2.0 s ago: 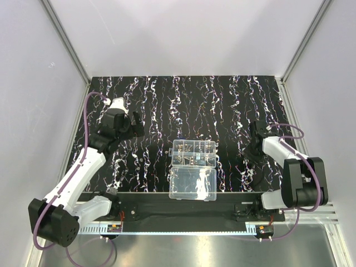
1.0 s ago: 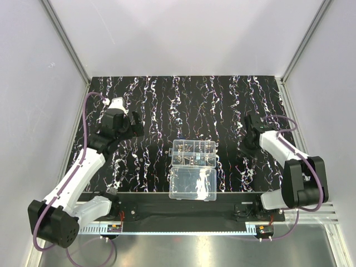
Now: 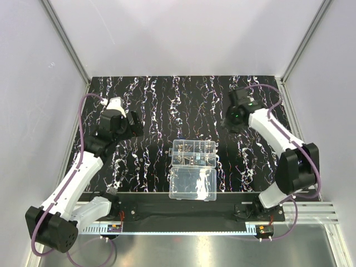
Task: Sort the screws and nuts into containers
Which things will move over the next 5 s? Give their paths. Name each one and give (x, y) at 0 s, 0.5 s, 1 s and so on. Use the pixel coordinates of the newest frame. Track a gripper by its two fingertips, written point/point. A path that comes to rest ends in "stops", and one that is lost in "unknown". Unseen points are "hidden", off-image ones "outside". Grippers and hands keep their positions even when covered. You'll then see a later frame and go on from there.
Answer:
robot's left gripper: (123, 130)/(142, 126) (123, 131)/(142, 127) (125, 134)/(144, 131) (147, 148)/(162, 148) (156, 149)/(169, 151) (161, 150)/(170, 151) (165, 151)/(168, 151) (163, 151)/(165, 151) (164, 137)/(166, 138) (199, 135)/(201, 135) (210, 146)/(212, 146)
robot's right gripper: (223, 128)/(230, 131) (245, 109)/(259, 117) (244, 113)/(260, 122) (241, 116)/(256, 125) (240, 119)/(255, 129) (240, 120)/(255, 129) (240, 120)/(255, 130) (240, 120)/(255, 130) (240, 121)/(255, 131) (240, 125)/(254, 136) (240, 124)/(255, 135)

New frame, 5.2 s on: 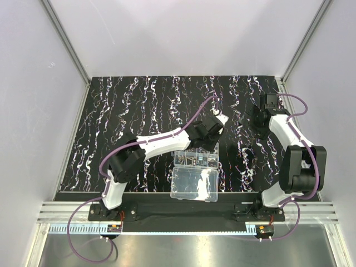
robot's left gripper: (212, 145)/(214, 146) (212, 146)/(214, 147) (212, 146)/(213, 147) (207, 150)/(208, 151) (208, 154)/(210, 156) (210, 157)/(211, 158) (211, 158)/(212, 159) (211, 156)/(212, 157) (213, 151)/(214, 152) (213, 154)/(214, 154) (209, 152)/(216, 157)

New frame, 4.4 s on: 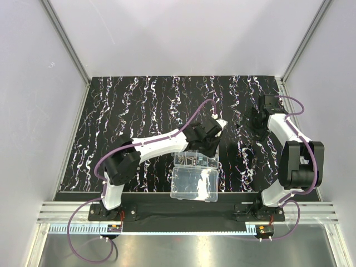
robot's left gripper: (213, 154)/(214, 154) (210, 153)/(216, 156) (189, 135)/(202, 139) (138, 150)/(150, 147) (136, 158)/(146, 155) (138, 158)/(145, 156) (138, 160)/(145, 159) (141, 159)/(143, 158) (147, 158)/(149, 158) (183, 143)/(185, 144) (211, 154)/(213, 155)
robot's right gripper: (238, 127)/(252, 137) (238, 127)/(252, 138) (238, 127)/(253, 137) (238, 127)/(253, 137) (238, 126)/(253, 137) (238, 126)/(253, 137) (238, 126)/(253, 137) (238, 126)/(253, 137) (238, 127)/(252, 138) (246, 129)/(259, 142) (247, 133)/(261, 146)

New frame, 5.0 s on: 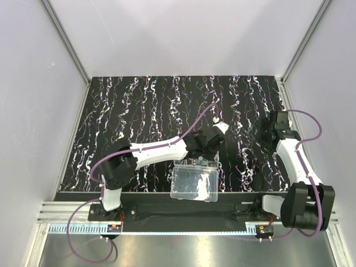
robot's left gripper: (212, 153)/(214, 154) (208, 154)/(217, 160) (151, 134)/(165, 132) (146, 159)/(156, 158) (160, 162)/(171, 164) (163, 167)/(174, 169) (166, 168)/(172, 169) (166, 169)/(172, 170) (168, 169)/(170, 170) (171, 148)/(173, 148) (209, 153)/(211, 154)
robot's right gripper: (247, 134)/(261, 147) (248, 135)/(262, 148) (246, 135)/(260, 148) (244, 135)/(258, 147) (245, 136)/(259, 148) (246, 138)/(260, 150) (246, 139)/(260, 151) stops

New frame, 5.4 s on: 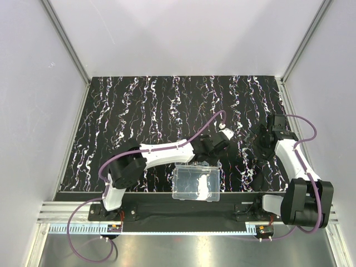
robot's left gripper: (213, 158)/(216, 160) (189, 136)/(205, 142) (126, 162)/(140, 157) (133, 167)/(143, 163) (134, 169)/(140, 166) (136, 169)/(141, 167) (138, 168)/(140, 168) (163, 136)/(165, 136) (211, 133)/(213, 133) (215, 144)/(217, 144) (206, 141)/(217, 146)

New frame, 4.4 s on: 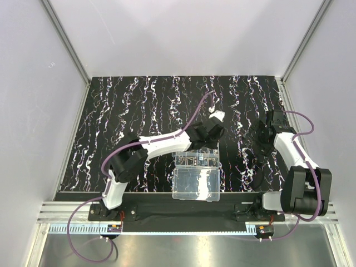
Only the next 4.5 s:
robot's left gripper: (214, 142)/(216, 142) (211, 143)/(217, 145) (179, 116)/(198, 119) (122, 117)/(141, 111) (115, 130)/(132, 122) (113, 123)/(131, 118) (112, 123)/(131, 119) (110, 123)/(128, 119) (94, 128)/(113, 122) (94, 130)/(113, 123)
robot's right gripper: (243, 139)/(258, 151) (243, 139)/(257, 151) (248, 123)/(263, 135) (253, 102)/(269, 112) (244, 103)/(258, 111) (243, 111)/(258, 116) (246, 107)/(261, 112) (247, 104)/(263, 109) (251, 113)/(266, 118) (252, 117)/(267, 122)

